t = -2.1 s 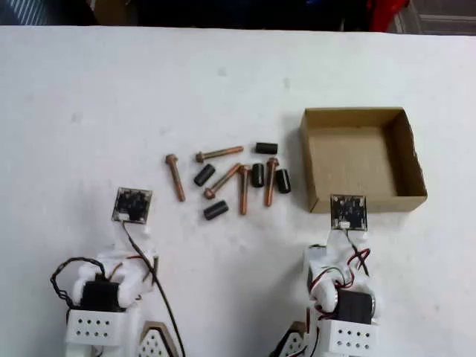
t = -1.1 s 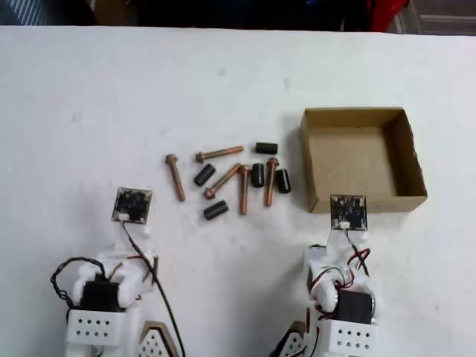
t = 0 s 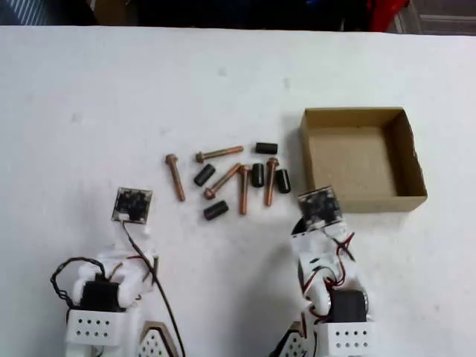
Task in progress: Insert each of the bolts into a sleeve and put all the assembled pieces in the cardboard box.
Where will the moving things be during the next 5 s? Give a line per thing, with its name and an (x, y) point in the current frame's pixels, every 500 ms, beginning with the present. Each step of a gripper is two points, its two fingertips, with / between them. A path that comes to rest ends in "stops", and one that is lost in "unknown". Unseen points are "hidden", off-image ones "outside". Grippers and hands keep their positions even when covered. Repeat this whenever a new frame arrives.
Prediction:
right gripper: (306, 216)/(314, 213) (304, 211)/(324, 201) (306, 194)/(334, 184) (306, 179)/(331, 170) (279, 179)/(300, 172) (276, 184)/(297, 178) (276, 182)/(294, 178) (278, 179)/(293, 176) (280, 175)/(294, 172) (279, 166)/(293, 161) (276, 163)/(290, 156)

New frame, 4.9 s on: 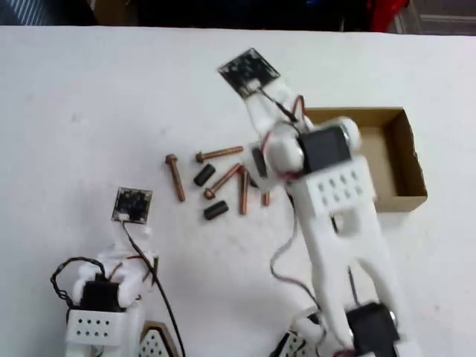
left gripper: (129, 245)/(137, 247) (129, 245)/(137, 247) (129, 245)/(137, 247) (129, 245)/(137, 247) (129, 245)/(137, 247) (129, 245)/(137, 247) (121, 227)/(128, 229) (110, 204)/(118, 207) (103, 184)/(111, 187) (115, 174)/(122, 176) (129, 164)/(136, 165)
right gripper: (277, 159)/(291, 152) (274, 181)/(288, 173) (269, 201)/(282, 193) (268, 206)/(281, 198) (265, 202)/(279, 196) (264, 205)/(278, 199) (267, 205)/(281, 199) (270, 204)/(285, 199) (273, 202)/(289, 198) (272, 199)/(289, 195) (271, 197)/(289, 194)

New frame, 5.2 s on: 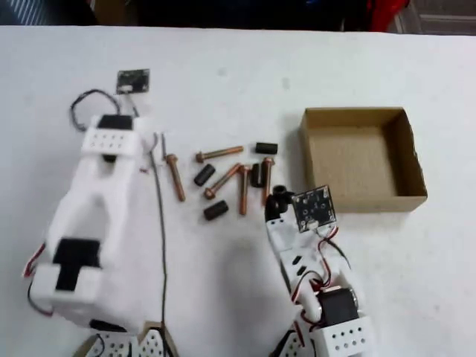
black sleeve: (280, 197) (280, 197) (280, 197) (280, 197) (280, 197) (280, 197) (280, 197) (280, 197) (280, 197) (270, 200) (251, 197)
copper bolt: (176, 177) (176, 177) (176, 177) (176, 177) (176, 177) (176, 177) (175, 176) (173, 177) (170, 181) (174, 161) hidden
left gripper: (135, 160)/(143, 160) (160, 163)/(168, 163) (164, 166)/(174, 166) (170, 171)/(190, 170) (162, 171)/(185, 169) (165, 177)/(185, 176) (169, 168)/(178, 167) (167, 169)/(176, 168) (165, 174)/(174, 173) (169, 147)/(179, 148) (166, 138)/(177, 139)
right gripper: (271, 197)/(289, 194) (271, 197)/(289, 194) (271, 197)/(289, 194) (271, 197)/(289, 194) (271, 197)/(289, 194) (271, 197)/(289, 194) (271, 197)/(289, 194) (271, 197)/(289, 194) (271, 197)/(289, 194) (262, 200)/(278, 196) (242, 198)/(258, 192)

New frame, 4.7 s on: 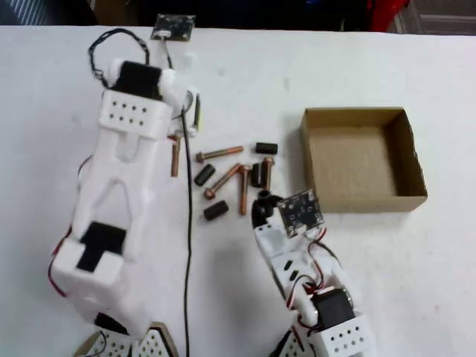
black sleeve: (266, 202) (242, 194) (219, 194) (214, 195) (214, 197) (214, 197) (214, 197) (214, 197) (215, 198) (213, 200) hidden
copper bolt: (176, 150) hidden (164, 138) (177, 143) (193, 151) (196, 162) (200, 170) (201, 172) (202, 173) (206, 183) (213, 191)
left gripper: (172, 132)/(181, 134) (163, 141)/(174, 143) (156, 134)/(171, 136) (167, 132)/(185, 135) (182, 138)/(201, 143) (183, 149)/(203, 153) (186, 157)/(205, 161) (187, 158)/(206, 163) (187, 159)/(207, 163) (192, 170)/(211, 173) (201, 178)/(219, 181)
right gripper: (257, 202)/(272, 196) (233, 196)/(249, 188) (210, 195)/(226, 186) (204, 196)/(220, 186) (205, 199)/(220, 188) (205, 199)/(220, 189) (205, 199)/(220, 189) (205, 199)/(220, 190) (206, 200)/(221, 190) (205, 202)/(219, 192) (209, 201)/(223, 191)

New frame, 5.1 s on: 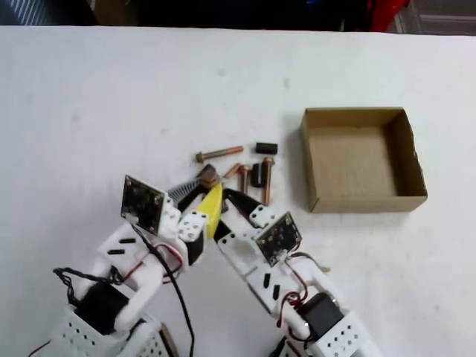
black sleeve: hidden hidden (222, 199) (249, 196) (275, 192) (298, 181) (307, 168) hidden (340, 145) hidden hidden
copper bolt: (214, 193) (216, 198) (223, 201) (249, 197) (276, 192) (298, 181) (320, 158) (340, 146) (336, 150) (327, 154) (319, 157)
left gripper: (202, 179)/(220, 183) (203, 173)/(228, 181) (199, 173)/(227, 184) (173, 194)/(193, 201) (147, 215)/(159, 219) (131, 233)/(139, 235) (132, 242)/(139, 244) stops
right gripper: (210, 201)/(225, 191) (210, 202)/(225, 192) (216, 201)/(231, 192) (241, 196)/(257, 188) (267, 190)/(284, 184) (289, 179)/(306, 174) (312, 157)/(328, 155) (333, 144)/(347, 143) (329, 147)/(343, 144) (319, 148)/(334, 145) (313, 147)/(331, 142)

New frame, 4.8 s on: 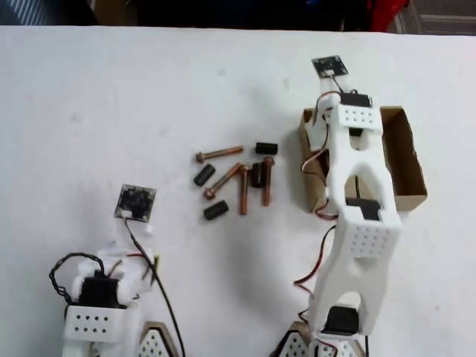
black sleeve: (257, 175) (257, 175) (257, 175) (257, 175) (257, 175) (257, 175) (258, 176) (257, 177) (256, 179) (255, 182) (254, 185)
copper bolt: (244, 189) (244, 189) (244, 189) (244, 189) (244, 189) (244, 189) (243, 189) (241, 189) (240, 191) (238, 194) (237, 196)
right gripper: (312, 150)/(329, 145) (314, 142)/(335, 137) (275, 147)/(297, 141) (253, 162)/(273, 158) (247, 170)/(267, 167) (250, 174)/(269, 174) (250, 174)/(268, 175) (248, 175)/(267, 176) (247, 178)/(265, 178) (246, 181)/(264, 180) (245, 185)/(262, 183)

